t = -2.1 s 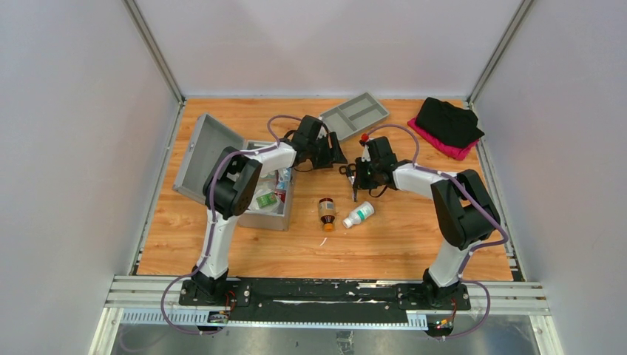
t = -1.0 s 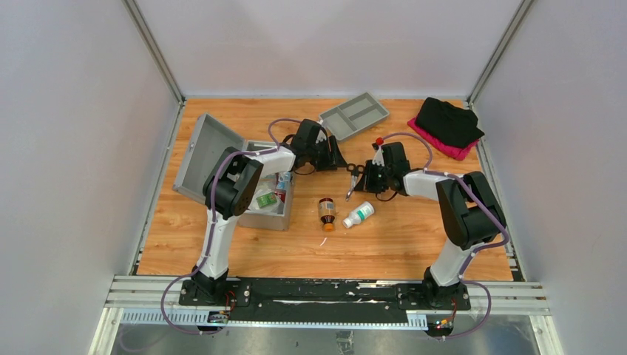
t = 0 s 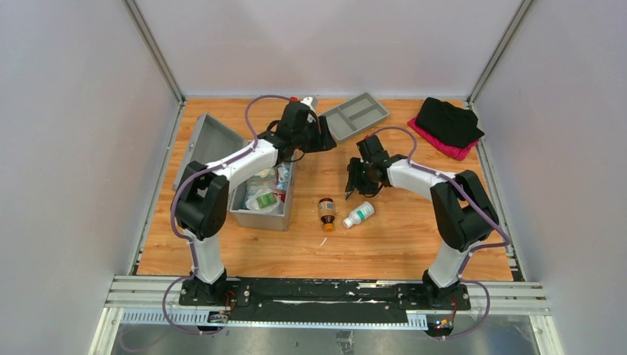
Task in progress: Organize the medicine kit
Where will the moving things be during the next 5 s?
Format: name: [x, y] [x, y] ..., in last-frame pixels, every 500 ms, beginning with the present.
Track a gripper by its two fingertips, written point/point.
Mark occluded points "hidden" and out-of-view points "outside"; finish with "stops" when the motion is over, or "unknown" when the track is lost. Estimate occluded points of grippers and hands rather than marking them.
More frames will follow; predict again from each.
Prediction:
robot's left gripper: [323, 146]/[336, 144] [319, 150]/[332, 148] [317, 150]/[330, 149] [333, 164]/[344, 162] [339, 169]/[350, 166] [333, 166]/[345, 162] [327, 159]/[340, 156] [322, 162]/[335, 158] [328, 170]/[340, 165] stops

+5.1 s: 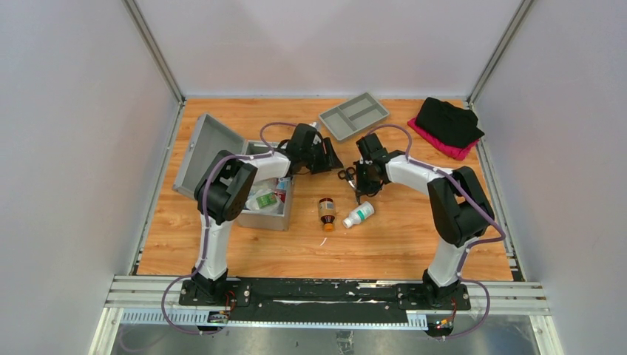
black-handled scissors: [351, 180] [365, 183] stops
robot's left gripper: [331, 169]/[343, 165] [319, 134]/[345, 137] [304, 145]/[330, 147] [288, 146]/[314, 145] [302, 140]/[325, 137] [324, 146]/[345, 145] [329, 163]/[349, 159] [331, 169]/[350, 164] [339, 174]/[355, 169] [354, 174]/[367, 168] [356, 172]/[367, 168]
robot's right gripper: [358, 194]/[359, 194] [372, 195]/[380, 194] [369, 189]/[385, 189] [372, 189]/[390, 189] [373, 185]/[398, 187] [364, 191]/[385, 192] [366, 194]/[382, 193] [367, 195]/[376, 194] [373, 195]/[375, 195] [368, 193]/[370, 193] [368, 193]/[369, 193]

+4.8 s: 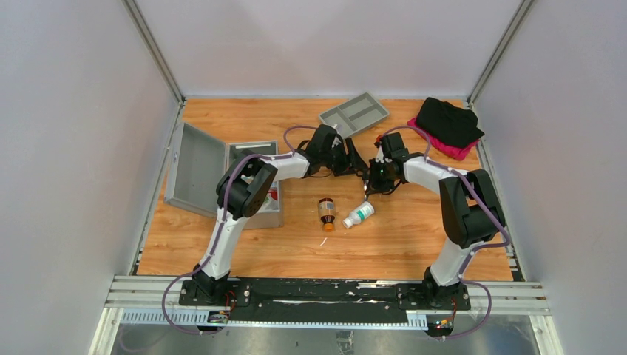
robot's left gripper: [356, 172]/[367, 167] [347, 173]/[358, 168] [334, 159]/[345, 155] [330, 160]/[342, 157] [331, 162]/[343, 159] [332, 167]/[344, 164] [332, 167]/[344, 163] [332, 167]/[344, 163] [332, 167]/[344, 163] [341, 172]/[352, 168] [349, 172]/[357, 168]

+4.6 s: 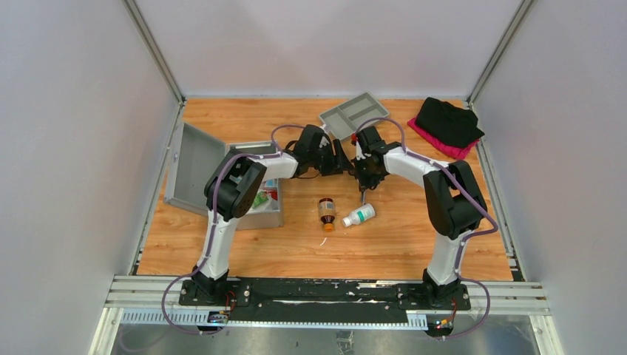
black-handled scissors: [360, 179] [360, 179] [360, 179] [352, 167] [329, 149] [296, 163] [267, 176] stops
robot's left gripper: [343, 172]/[354, 168] [351, 172]/[356, 169] [354, 170]/[355, 169] [352, 157]/[353, 157] [301, 124]/[303, 124] [251, 164]/[252, 164] [258, 168]/[261, 167] [246, 163]/[258, 159] [238, 154]/[255, 151] [235, 163]/[253, 162] [235, 176]/[254, 177]
robot's right gripper: [363, 189]/[363, 189] [362, 189]/[362, 189] [362, 190]/[367, 188] [376, 158]/[400, 154] [386, 178]/[410, 174] [377, 184]/[397, 180] [374, 188]/[393, 184] [375, 190]/[394, 187] [378, 187]/[400, 188] [359, 151]/[378, 159] [344, 135]/[358, 146]

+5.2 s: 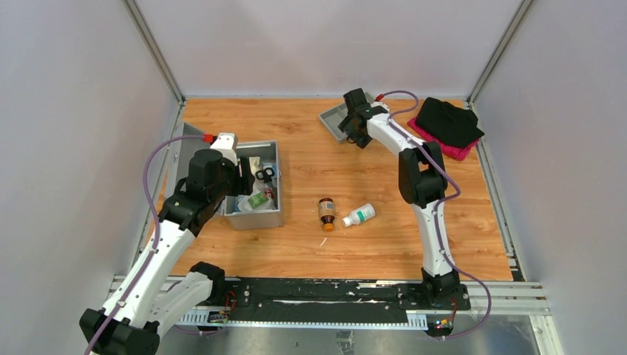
grey divided tray: [354, 117] [353, 118] [352, 137] [353, 159] [360, 168] stops
white bottle with green label: [360, 216] [360, 216] [360, 216] [360, 216] [360, 216] [360, 216] [360, 216] [359, 216] [362, 215] [373, 191] [373, 159]
robot's right gripper: [345, 132]/[358, 144] [350, 136]/[356, 140] [364, 157]/[365, 157] [374, 181]/[375, 181] [377, 181]/[393, 180] [374, 182]/[391, 190] [357, 198]/[375, 213] [355, 205]/[370, 218] [359, 210]/[368, 218] [381, 189]/[392, 197] [364, 143]/[377, 142]

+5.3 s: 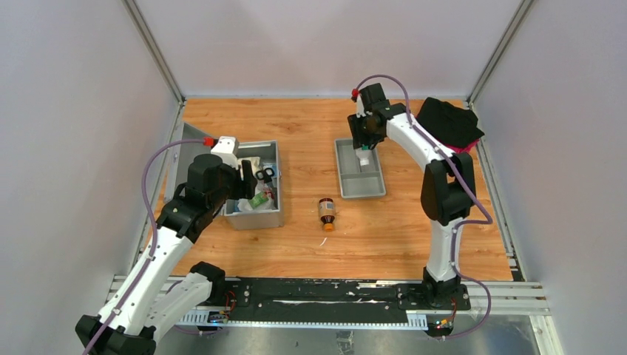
brown bottle with orange cap: [327, 214] [327, 214] [327, 214] [327, 214] [327, 214] [327, 214] [324, 216] [325, 197] [342, 161] [351, 155] [352, 159]
robot's left gripper: [236, 177]/[256, 180] [242, 174]/[261, 175] [242, 173]/[261, 174] [240, 174]/[259, 175] [245, 176]/[264, 177] [257, 181]/[274, 183] stops
robot's right gripper: [355, 146]/[367, 144] [361, 151]/[372, 148] [361, 156]/[372, 153] [360, 156]/[373, 152] [351, 155]/[369, 156] [321, 199]/[339, 203] [317, 209]/[328, 211] [315, 203]/[325, 203] [345, 142]/[355, 143] [345, 153]/[355, 154] [346, 153]/[355, 153]

